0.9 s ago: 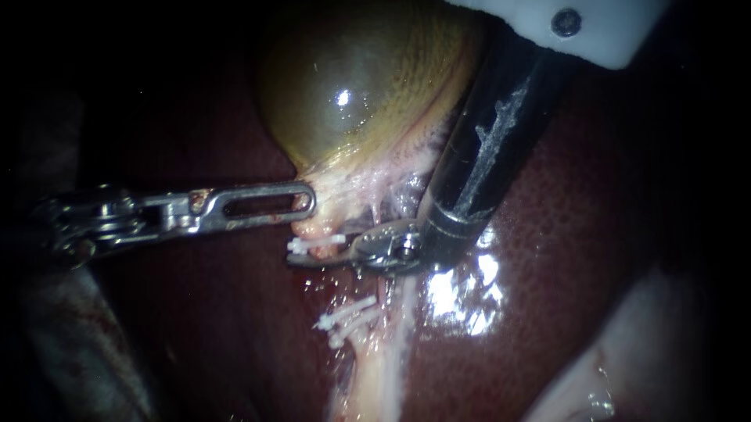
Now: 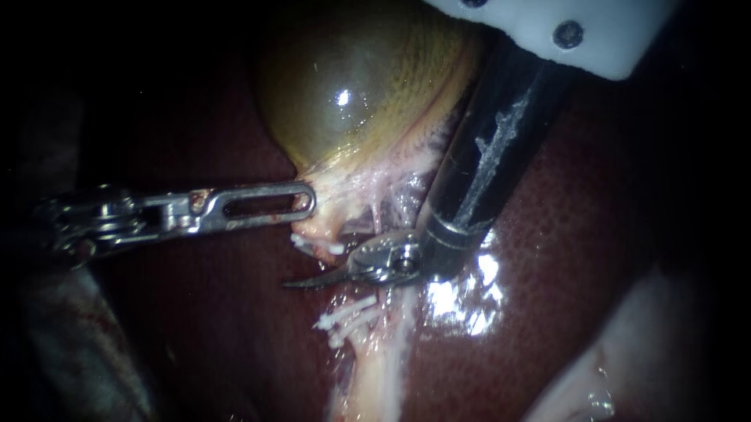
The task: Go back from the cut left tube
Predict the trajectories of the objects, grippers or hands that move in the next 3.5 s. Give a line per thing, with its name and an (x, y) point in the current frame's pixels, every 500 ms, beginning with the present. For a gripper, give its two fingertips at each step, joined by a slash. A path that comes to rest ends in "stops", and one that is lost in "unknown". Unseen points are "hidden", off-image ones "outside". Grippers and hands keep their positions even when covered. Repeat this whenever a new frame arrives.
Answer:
yellow-green gallbladder: (363, 91) (363, 91) (363, 91) (363, 91) (366, 91) (373, 89) (379, 90) (381, 90)
white surgical clip: (317, 245) (318, 245) (318, 245) (318, 244) (324, 245) (340, 248) (359, 249) (363, 249)
left gripper: (315, 196)/(313, 204) (315, 196)/(313, 204) (315, 195)/(313, 203) (315, 193)/(313, 202) (320, 195)/(319, 203) (336, 198)/(335, 206) (356, 200)/(355, 209) (360, 200)/(359, 209)
right gripper: (282, 285)/(297, 247) (290, 301)/(302, 259) (323, 312)/(341, 265) (390, 287)/(405, 238) (409, 267)/(425, 217) (426, 251)/(442, 201) (429, 244)/(444, 195) (429, 244)/(445, 195)

